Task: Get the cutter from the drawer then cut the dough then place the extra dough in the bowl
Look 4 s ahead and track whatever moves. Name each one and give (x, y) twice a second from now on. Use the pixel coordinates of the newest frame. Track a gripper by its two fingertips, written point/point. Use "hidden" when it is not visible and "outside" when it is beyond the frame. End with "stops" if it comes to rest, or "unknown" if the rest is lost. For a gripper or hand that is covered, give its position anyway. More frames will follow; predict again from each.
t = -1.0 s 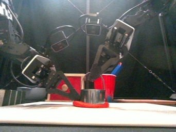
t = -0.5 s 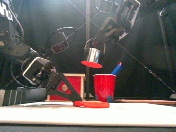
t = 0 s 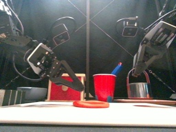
round metal cutter with handle: (139, 85) (140, 88) (141, 91) stops
red dough ring: (91, 104) (91, 104) (91, 104) (90, 98) (79, 61) (48, 65) (34, 84) hidden hidden
left gripper: (82, 90)/(84, 88) (85, 95)/(84, 94) (88, 101)/(84, 99) (88, 96)/(86, 95) (77, 55)/(78, 54) (47, 58)/(48, 57) (35, 77)/(37, 77) (34, 77)/(39, 73) (34, 76)/(41, 69)
right gripper: (134, 74)/(136, 76) (128, 74)/(130, 76) (122, 74)/(125, 75) (120, 75)/(122, 76) (118, 74)/(121, 75) (111, 68)/(113, 70) (89, 41)/(89, 50) (87, 43)/(87, 51) (86, 45)/(86, 53)

